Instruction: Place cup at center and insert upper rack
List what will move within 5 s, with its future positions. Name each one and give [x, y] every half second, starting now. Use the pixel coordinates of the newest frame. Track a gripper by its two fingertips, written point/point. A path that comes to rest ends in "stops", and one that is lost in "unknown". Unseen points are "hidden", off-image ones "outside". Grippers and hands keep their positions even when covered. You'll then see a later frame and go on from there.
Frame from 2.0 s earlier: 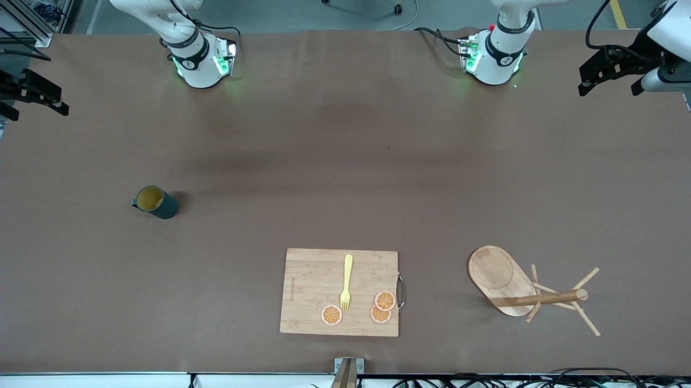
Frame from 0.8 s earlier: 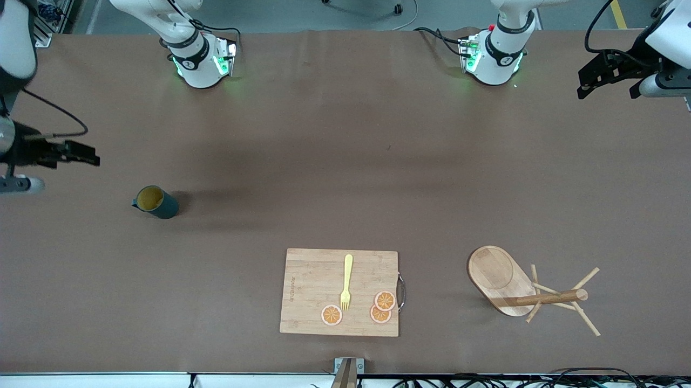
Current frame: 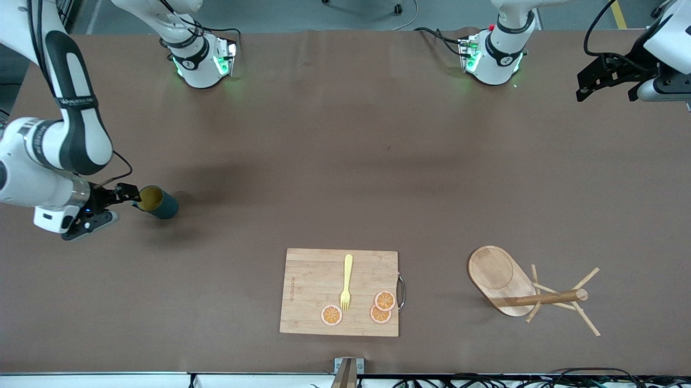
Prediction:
dark teal mug: [157, 202] [169, 199] [182, 197] [194, 195] [285, 172] [337, 170] [349, 170] [355, 170] stops
left gripper: [137, 202]/[138, 193] [151, 200]/[153, 192] [166, 198]/[167, 191] [180, 196]/[181, 190] [276, 171]/[278, 165] [331, 166]/[334, 161] [344, 167]/[348, 162] [347, 169]/[352, 163] [268, 175]/[272, 169] [190, 181]/[192, 174] [113, 186]/[114, 180]
right gripper: [579, 100]/[577, 93] [579, 100]/[577, 93] [579, 100]/[577, 93] [579, 100]/[578, 93] [580, 101]/[578, 94] [577, 106]/[575, 99] [573, 112]/[571, 104] [566, 116]/[565, 109] [496, 118]/[507, 108] [426, 119]/[449, 107] [356, 120]/[392, 106]

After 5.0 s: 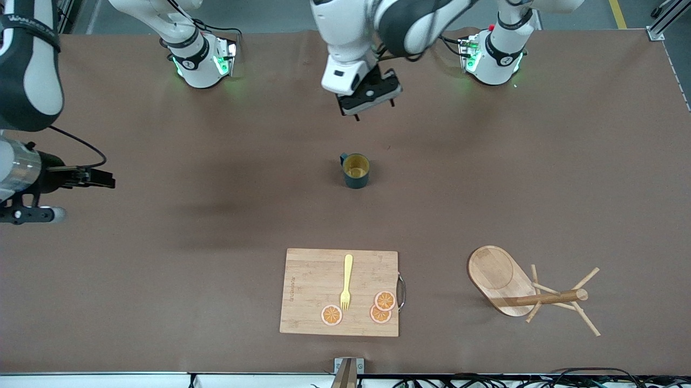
dark teal mug: [355, 170] [355, 170] [355, 170] [355, 170] [355, 174] [353, 176] [365, 178] [401, 188] [449, 227] [475, 257] [496, 274]
left gripper: [113, 186]/[114, 180] [96, 183]/[97, 176] [88, 174]/[89, 167] [80, 151]/[81, 145] [67, 128]/[69, 122] [67, 121]/[68, 114] [66, 117]/[67, 110] [63, 115]/[65, 108] [65, 114]/[67, 106] stops
right gripper: [357, 120]/[393, 106] [330, 127]/[359, 110] [332, 152]/[353, 139] [337, 162]/[354, 151] [340, 165]/[348, 159] [338, 166]/[344, 161] [350, 168]/[355, 164] [387, 179]/[393, 175] [444, 220]/[449, 214] [480, 252]/[481, 246] [507, 271]/[507, 265]

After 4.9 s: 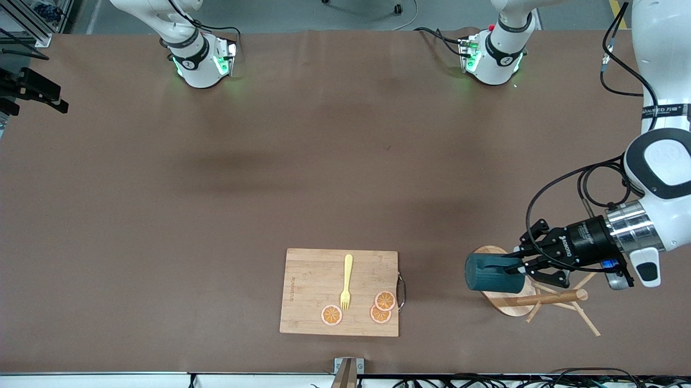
dark teal mug: [494, 273] [502, 281] [514, 283] [523, 282] [529, 280] [531, 283] stops
right gripper: [505, 269]/[505, 263] [517, 279]/[517, 273] [531, 281]/[531, 274] [540, 280]/[540, 273] [547, 277]/[547, 270] [553, 278]/[550, 259] [559, 279]/[552, 248] [562, 242]/[556, 218] [563, 191]/[560, 182] [568, 140]/[565, 132] [566, 114]/[564, 107]

